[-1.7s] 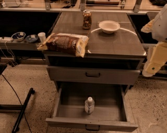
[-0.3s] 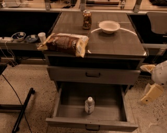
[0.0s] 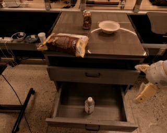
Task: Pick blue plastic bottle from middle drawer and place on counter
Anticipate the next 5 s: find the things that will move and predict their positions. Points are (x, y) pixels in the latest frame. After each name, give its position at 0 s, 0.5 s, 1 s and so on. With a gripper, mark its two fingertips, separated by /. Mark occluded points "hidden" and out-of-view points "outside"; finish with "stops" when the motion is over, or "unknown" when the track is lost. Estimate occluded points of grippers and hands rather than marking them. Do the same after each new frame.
clear plastic bottle with blue label: (89, 106) (89, 106) (89, 106) (89, 106) (89, 106) (89, 106) (89, 106) (89, 106) (89, 106) (88, 106) (91, 101)
white gripper with yellow fingers: (135, 67)/(134, 102) (119, 78)/(117, 109) (112, 81)/(111, 112) (107, 82)/(105, 112) (103, 83)/(102, 114) (99, 85)/(99, 117) (96, 89)/(95, 118) (94, 93)/(91, 119) (91, 96)/(87, 115) (87, 98)/(84, 110) (89, 93)/(88, 103)

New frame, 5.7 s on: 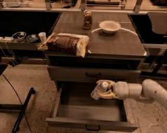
clear plastic bottle with blue label: (99, 91) (105, 78) (107, 76) (113, 61) (120, 47) (126, 31) (128, 27) (129, 28) (130, 31) (129, 33) (129, 34)
white gripper with yellow fingers: (97, 82)/(97, 93) (101, 69)/(102, 80) (104, 67)/(105, 78) (110, 52)/(112, 64) (116, 37)/(118, 50) (123, 21)/(124, 34) (126, 17)/(126, 27) (128, 18)/(127, 26) (128, 21)/(127, 28) (128, 23)/(127, 29) (128, 23)/(126, 30)

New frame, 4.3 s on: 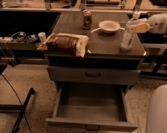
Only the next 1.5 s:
white gripper with yellow fingers: (128, 23)/(127, 29) (128, 23)/(126, 30) (130, 22)/(130, 32) (133, 19)/(134, 35)

